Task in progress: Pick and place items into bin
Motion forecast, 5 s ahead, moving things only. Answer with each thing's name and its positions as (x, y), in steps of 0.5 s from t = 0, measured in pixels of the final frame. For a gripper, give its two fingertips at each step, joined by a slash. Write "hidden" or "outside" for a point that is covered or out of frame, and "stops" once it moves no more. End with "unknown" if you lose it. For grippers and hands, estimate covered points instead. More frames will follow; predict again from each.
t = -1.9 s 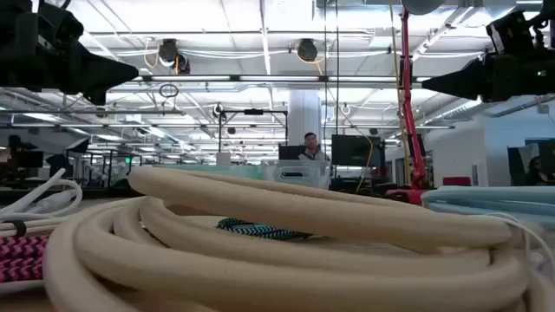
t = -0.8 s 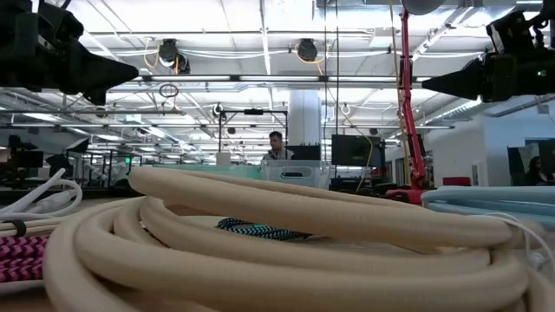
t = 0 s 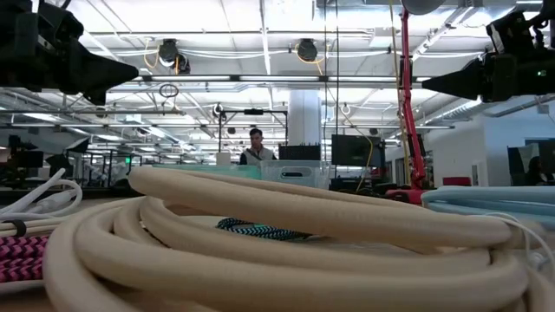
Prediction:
robot's left gripper: (138, 71)/(136, 69) (138, 71)/(136, 69) (138, 71)/(136, 69) (138, 71)/(136, 69) (138, 71)/(136, 69) (138, 71)/(136, 69) (138, 71)/(136, 69) (141, 56)/(141, 56) outside outside (55, 80)/(39, 53)
robot's right gripper: (423, 91)/(423, 91) (423, 91)/(423, 91) (423, 91)/(423, 91) (423, 91)/(423, 91) (441, 14)/(441, 14) outside outside outside/(320, 2) outside outside outside

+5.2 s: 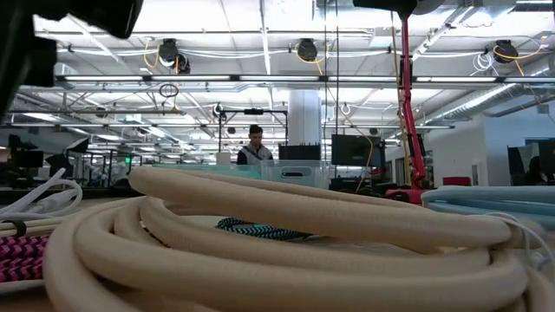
white coiled cable: (36, 198) (36, 198) (36, 198) (36, 198) (36, 198) (34, 198) (27, 196) stops
robot's left gripper: outside (45, 142)/(38, 126) outside (151, 114)/(138, 101) (12, 125)/outside outside outside outside outside outside outside
robot's right gripper: outside outside/(351, 6) (346, 4)/(350, 9) (347, 8)/(351, 14) stops

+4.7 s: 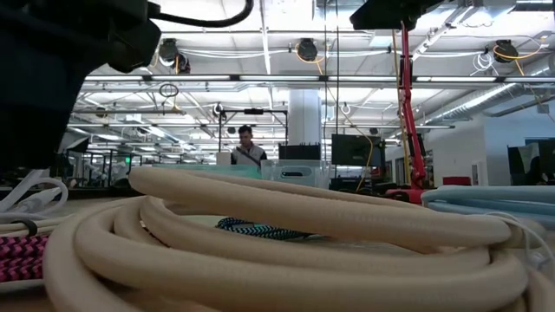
white coiled cable: (28, 197) (23, 192) (103, 99) (176, 23) (218, 19) (261, 15) (287, 13) (288, 15) (299, 29) (328, 87) (309, 132)
robot's left gripper: outside/(28, 171) outside outside outside (283, 4)/(284, 3) outside outside outside (267, 17)/(272, 11) (242, 12)/(248, 8) (239, 13)/(244, 10)
robot's right gripper: (347, 11)/(351, 17) (347, 11)/(351, 17) (347, 11)/(351, 17) outside outside/(295, 4) outside outside outside outside (321, 58)/(322, 58) (296, 121)/(297, 122)

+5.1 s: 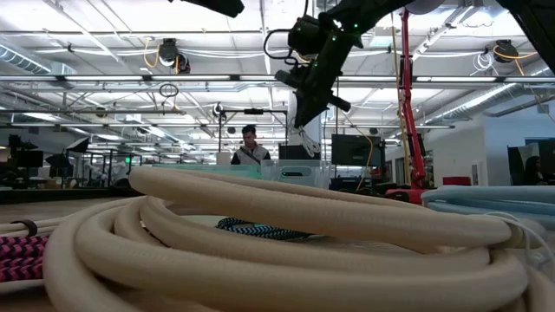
white coiled cable: (305, 141) (308, 160) (306, 172) hidden hidden hidden hidden hidden hidden hidden hidden
robot's right gripper: (297, 120)/(297, 121) (293, 134)/(294, 134) (306, 151)/(306, 151) (291, 143)/(301, 146) (257, 18)/(261, 35) outside (420, 6)/(406, 36) (475, 121)/(471, 129) (498, 171)/(494, 168) (511, 200)/(508, 192) (492, 197)/(493, 194)

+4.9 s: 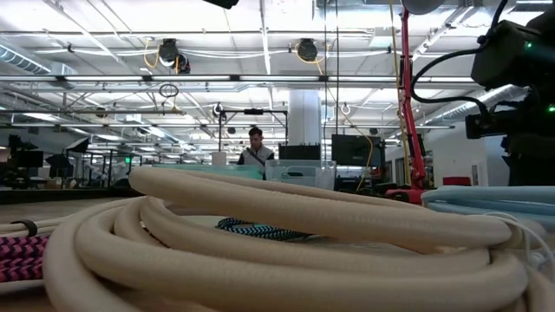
light blue coiled cable: hidden hidden (441, 186) (377, 150) (314, 114) (257, 93) (228, 124) (212, 144) (216, 147) (225, 142) (226, 140)
robot's left gripper: (233, 4)/(238, 1) (233, 4)/(238, 1) (233, 4)/(238, 1) (221, 26)/(229, 24) (177, 37)/(187, 36) (159, 30)/(168, 28) (149, 25)/(158, 22) (146, 21)/(155, 17) (147, 16)/(155, 11) stops
robot's right gripper: (502, 200)/(501, 195) (475, 201)/(477, 200) (435, 175)/(436, 175) (369, 79)/(370, 80) (283, 56)/(285, 58) (231, 65)/(233, 66) (204, 113)/(205, 114) (187, 122)/(188, 123) (205, 161)/(205, 161) (201, 112)/(201, 112) (207, 126)/(207, 126)

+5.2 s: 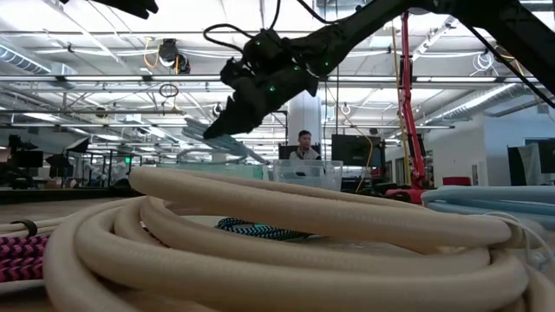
light blue coiled cable: (222, 141) (224, 145) (214, 133) (218, 159) (220, 169) hidden hidden hidden hidden hidden hidden
robot's left gripper: (148, 16)/(157, 12) (151, 18)/(160, 14) (152, 22)/(160, 18) (152, 21)/(161, 18) (152, 22)/(160, 18) (152, 22)/(160, 19) (151, 23)/(160, 19) (157, 22)/(166, 19) (160, 28)/(169, 26) (167, 29)/(175, 28) (167, 31)/(175, 29)
robot's right gripper: (207, 129)/(207, 130) (212, 138)/(212, 138) (203, 116)/(203, 116) (206, 153)/(206, 153) (206, 155)/(207, 155) (201, 78)/(203, 84) outside/(343, 15) (473, 90)/(445, 105) (529, 122)/(497, 143) outside/(525, 180) outside/(531, 217)

